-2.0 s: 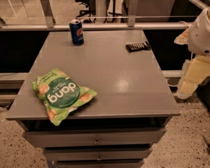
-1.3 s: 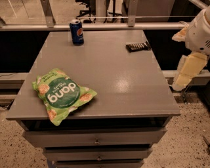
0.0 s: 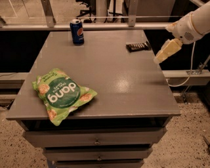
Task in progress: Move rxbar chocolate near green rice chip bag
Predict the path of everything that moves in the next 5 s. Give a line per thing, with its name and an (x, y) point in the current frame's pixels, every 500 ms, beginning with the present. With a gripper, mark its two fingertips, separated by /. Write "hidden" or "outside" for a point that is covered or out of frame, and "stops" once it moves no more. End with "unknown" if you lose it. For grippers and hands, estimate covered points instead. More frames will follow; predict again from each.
black rxbar chocolate bar: (138, 47) (138, 47) (138, 47) (138, 47) (138, 47) (139, 47) (140, 47) (137, 48) (130, 51) (124, 56) (121, 65)
robot gripper with yellow fingers: (156, 62)/(157, 57) (146, 53)/(147, 50) (135, 49)/(136, 46) (130, 50)/(131, 46) (127, 52)/(129, 47) (129, 52)/(130, 48) (131, 50)/(131, 48) (130, 50)/(130, 47) (123, 52)/(123, 49) (117, 55)/(117, 53) (113, 61)/(113, 58)

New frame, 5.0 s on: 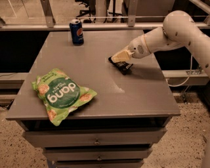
black rxbar chocolate bar: (121, 65) (121, 65) (121, 65) (121, 65) (121, 65) (121, 65) (121, 65) (119, 63) (114, 62) (110, 60) (104, 64)
robot gripper with yellow fingers: (113, 61)/(113, 58) (111, 62)/(111, 59) (112, 59)/(112, 57) (114, 60)/(114, 56) (115, 66)/(116, 60) (115, 68)/(117, 62) (115, 70)/(118, 64) (115, 67)/(116, 64) (111, 64)/(111, 61) (106, 60)/(106, 58) (101, 64)/(100, 61)

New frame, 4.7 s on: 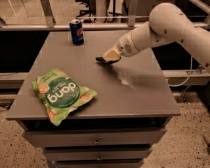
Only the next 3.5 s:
black rxbar chocolate bar: (108, 60) (101, 67) (95, 74) (95, 78) (98, 85) (101, 91) stops
robot gripper with yellow fingers: (105, 59)/(104, 57) (98, 66)/(98, 63) (93, 73)/(92, 71) (92, 77)/(91, 74) (93, 81)/(92, 77) (94, 87)/(94, 81) (104, 83)/(104, 77) (112, 78)/(112, 72)

